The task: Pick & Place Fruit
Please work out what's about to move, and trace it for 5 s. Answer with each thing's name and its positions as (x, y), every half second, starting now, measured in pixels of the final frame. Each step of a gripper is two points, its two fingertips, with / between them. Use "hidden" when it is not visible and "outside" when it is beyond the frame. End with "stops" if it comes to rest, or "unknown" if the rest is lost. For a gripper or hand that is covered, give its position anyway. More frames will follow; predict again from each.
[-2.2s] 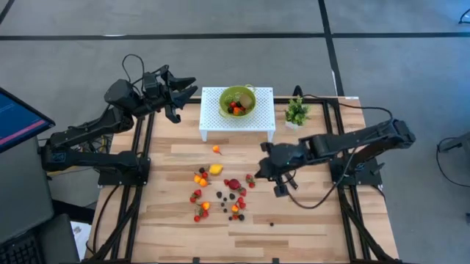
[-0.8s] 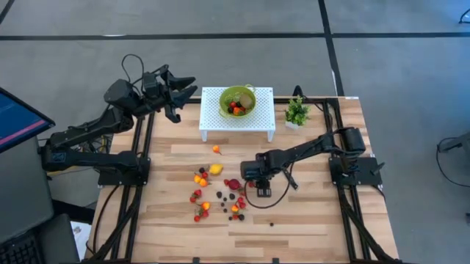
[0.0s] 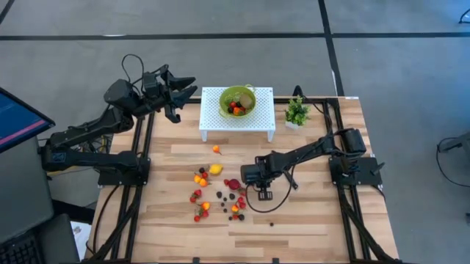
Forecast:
red strawberry: (251, 184) hidden (238, 165) (233, 132) (236, 98) (235, 103) stops
robot's right gripper: (259, 184)/(259, 184) (255, 184)/(255, 184) (241, 168)/(241, 168) (233, 132)/(233, 131) (239, 102)/(239, 102) (239, 107)/(239, 107) (239, 109)/(240, 106) (236, 108)/(238, 104) (242, 144)/(242, 139) (257, 183)/(257, 178) (255, 189)/(255, 185)

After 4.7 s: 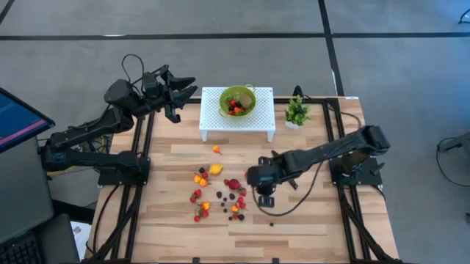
red strawberry: (248, 175) hidden hidden hidden hidden hidden (221, 163) (220, 120) (232, 106) (238, 109) (242, 111)
robot's right gripper: (256, 189)/(256, 185) (254, 185)/(255, 182) (247, 178)/(248, 175) (249, 180)/(249, 176) (250, 178)/(250, 178) (250, 178)/(250, 178) (229, 164)/(229, 164) (227, 120)/(227, 120) (240, 108)/(240, 108) (246, 107)/(247, 106) (249, 114)/(250, 110)

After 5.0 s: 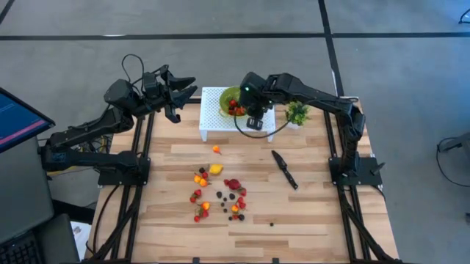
robot's right gripper: (249, 114)/(250, 110) (258, 144)/(258, 144) (256, 170)/(256, 169) (265, 196)/(265, 196) (272, 229)/(272, 227) (271, 228)/(271, 220) (273, 233)/(273, 223) (272, 231)/(272, 222) (272, 227)/(272, 223) (272, 225)/(272, 223) (271, 213)/(271, 211)

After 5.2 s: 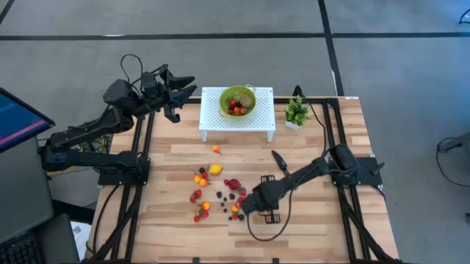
robot's right gripper: (271, 203)/(271, 201) (247, 169)/(247, 167) (229, 113)/(229, 111) (239, 100)/(240, 98) (238, 101)/(240, 98) (237, 102)/(239, 98) (229, 125)/(230, 120) (234, 169)/(235, 164) (245, 190)/(246, 185) (242, 193)/(245, 181) (242, 198)/(246, 187)

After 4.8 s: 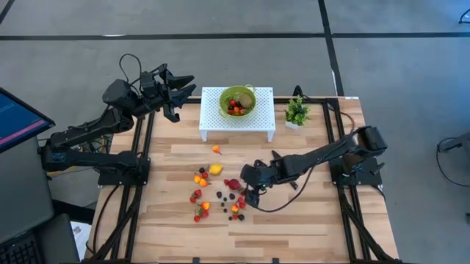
red strawberry: (242, 191) hidden hidden hidden hidden hidden hidden (239, 105) stops
robot's right gripper: (241, 195)/(244, 183) (241, 201)/(244, 190) (239, 196)/(243, 186) (241, 194)/(242, 189) (245, 189)/(247, 184) (231, 156)/(233, 150) (235, 108)/(238, 103) (236, 109)/(240, 103) (233, 109)/(239, 101) (223, 118)/(225, 109) (225, 154)/(224, 145)

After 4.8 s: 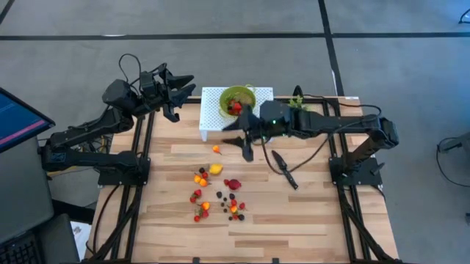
robot's right gripper: (222, 140)/(223, 130) (230, 170)/(230, 161) (238, 184)/(238, 177) (244, 191)/(244, 184) (252, 196)/(250, 190) (249, 198)/(247, 192) (243, 208)/(239, 198) (244, 213)/(239, 201) (244, 213)/(239, 201) (243, 210)/(241, 205) (244, 207)/(243, 204)

